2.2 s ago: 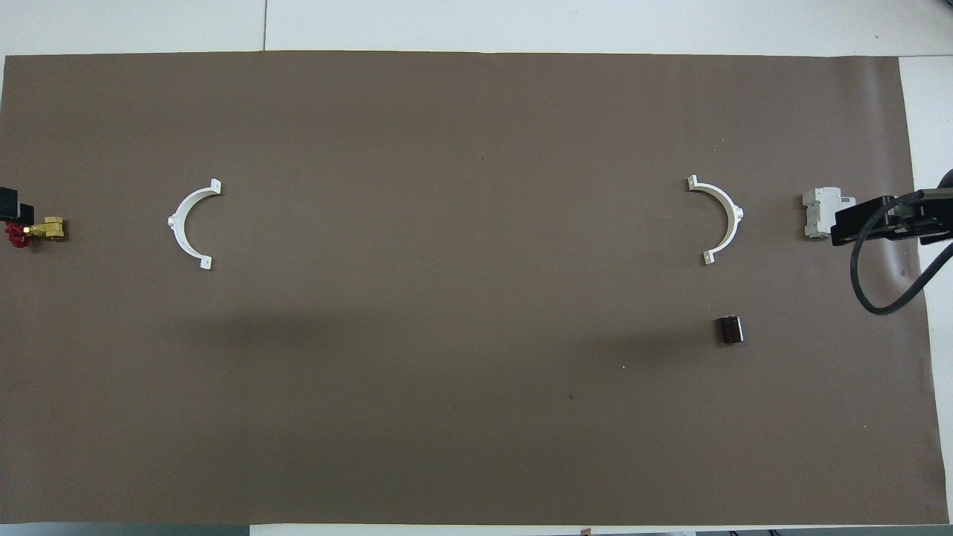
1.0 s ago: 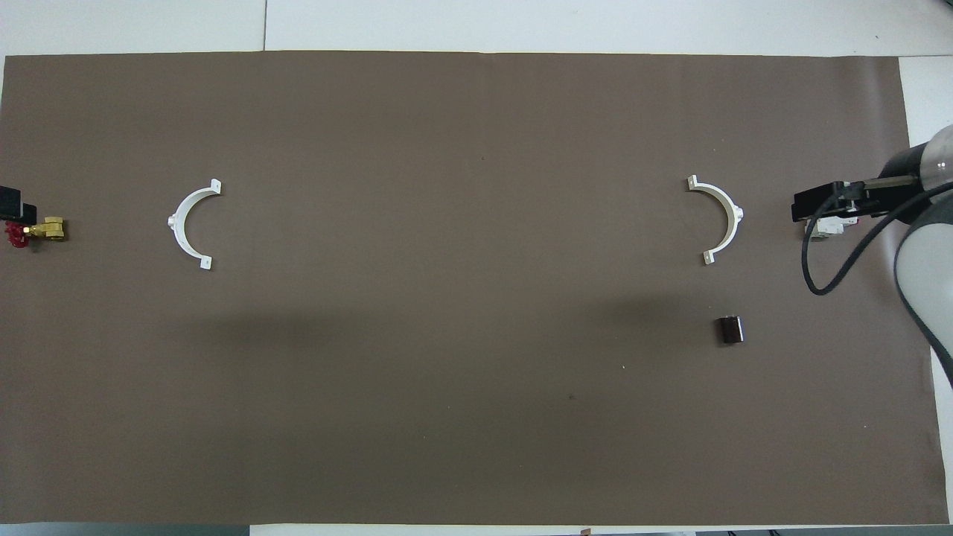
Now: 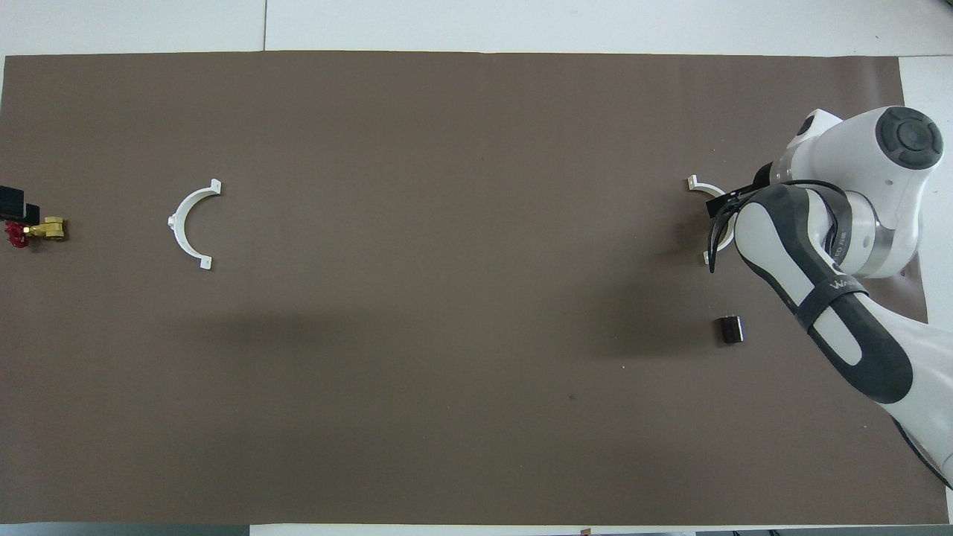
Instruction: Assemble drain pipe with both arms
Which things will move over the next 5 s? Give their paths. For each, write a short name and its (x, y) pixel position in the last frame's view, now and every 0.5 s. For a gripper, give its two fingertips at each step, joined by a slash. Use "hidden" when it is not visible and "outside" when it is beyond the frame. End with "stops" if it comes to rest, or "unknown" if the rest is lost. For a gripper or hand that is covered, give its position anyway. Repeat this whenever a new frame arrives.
white half-ring pipe clamp: (195, 223) (195, 223) (195, 223) (195, 223) (195, 223) (195, 223) (195, 221) (197, 210) (228, 191) (330, 188) (390, 197)
white half-ring pipe clamp: (716, 219) (716, 219) (685, 208) (536, 212) (493, 232) (490, 241) stops
robot's left gripper: (26, 215)/outside (31, 207)/outside (92, 195)/(24, 201) (155, 194)/(98, 198) (194, 213)/(142, 213) (198, 225)/(149, 225) (179, 214)/(167, 214) (175, 208)/(163, 208) (204, 181)/(191, 181) (319, 189)/(306, 190) (377, 205)/(365, 206)
robot's right gripper: (762, 202)/(721, 214) (748, 211)/(728, 218) (710, 198)/(699, 202) (525, 225)/(513, 225) (516, 238)/(505, 238) (517, 241)/(506, 241) (529, 239)/(493, 240) (630, 200)/(565, 194) (837, 238)/(753, 232) (866, 251)/(785, 251) (890, 241)/(809, 242)

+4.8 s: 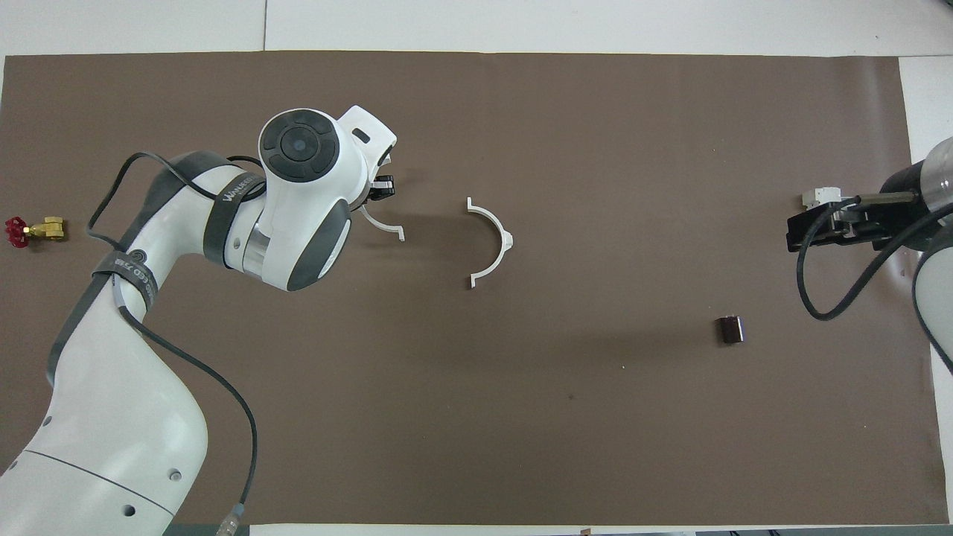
white half-ring pipe clamp: (381, 192) (410, 208) (434, 226) (443, 236) stops
robot's left gripper: (366, 197)/(353, 199) (401, 212)/(390, 213) (419, 225)/(407, 225) (427, 230)/(416, 230) (432, 233)/(421, 233) (441, 234)/(413, 233) (446, 228)/(394, 227) (338, 185)/(280, 193) (223, 187)/(156, 192) (95, 208)/(22, 212) (41, 208)/outside
robot's right gripper: (882, 239)/(800, 241) (901, 240)/(820, 241) (902, 238)/(821, 240) (901, 238)/(821, 240) (901, 238)/(820, 240) (901, 238)/(820, 240) (900, 238)/(819, 240) (899, 238)/(818, 240) (896, 238)/(815, 240) stops

